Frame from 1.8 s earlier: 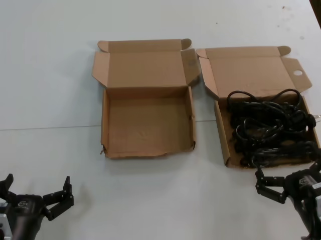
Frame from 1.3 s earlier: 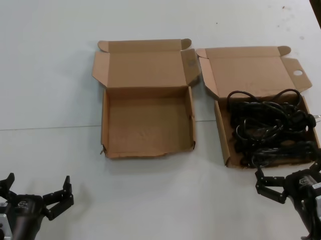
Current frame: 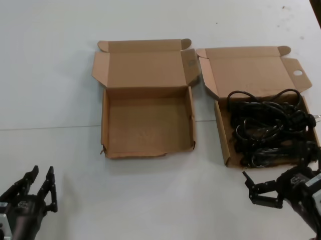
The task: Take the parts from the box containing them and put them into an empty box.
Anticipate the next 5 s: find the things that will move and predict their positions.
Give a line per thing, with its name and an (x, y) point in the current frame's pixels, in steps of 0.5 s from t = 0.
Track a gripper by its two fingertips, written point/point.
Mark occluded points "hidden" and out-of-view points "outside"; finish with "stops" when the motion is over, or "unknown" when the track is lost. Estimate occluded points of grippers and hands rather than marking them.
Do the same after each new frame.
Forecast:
black coiled power cord: (280, 154) (280, 154) (280, 154) (280, 154) (280, 154) (280, 154) (280, 154) (280, 149) (280, 143) (258, 128) (221, 105)
right gripper: (244, 172)/(298, 143) (242, 172)/(287, 118) (259, 184)/(264, 127) (273, 181)/(262, 126) (272, 173)/(263, 131) (269, 166)/(263, 138) (265, 158)/(262, 146) (263, 152)/(262, 144) (262, 145)/(261, 139) (239, 128)/(238, 122) (202, 104)/(201, 98)

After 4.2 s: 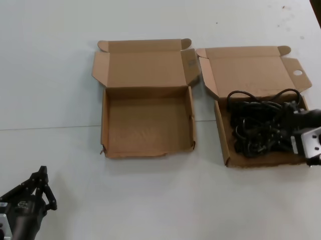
black coiled power cord: (280, 141) (243, 119) (206, 96) (174, 82) (162, 96) (151, 110) (144, 118) stops
left gripper: (42, 166)/(46, 167) (42, 166)/(46, 167) (42, 166)/(46, 167) (42, 166)/(46, 167) (42, 166)/(46, 167) (42, 166)/(46, 167) (42, 166)/(46, 167) (42, 166)/(46, 167) (39, 166)/(49, 167) (29, 167)/(58, 169) (20, 170)/(64, 172)
right gripper: (262, 143)/(261, 137) (224, 119)/(224, 113) (187, 94)/(186, 88) (155, 78)/(155, 71) (152, 86)/(153, 73) (148, 95)/(152, 76) (153, 94)/(160, 61) (166, 95)/(180, 43) (171, 101)/(188, 42) (176, 107)/(203, 51) (191, 117)/(227, 70)

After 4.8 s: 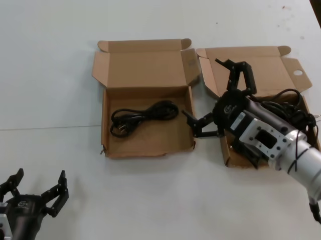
left gripper: (21, 169)/(63, 171) (18, 171)/(65, 173) (14, 173)/(67, 175) (11, 175)/(68, 176) stops
right gripper: (183, 111)/(216, 60) (204, 125)/(245, 85) (225, 139)/(275, 111) (247, 154)/(304, 136) (256, 163)/(310, 144) stops

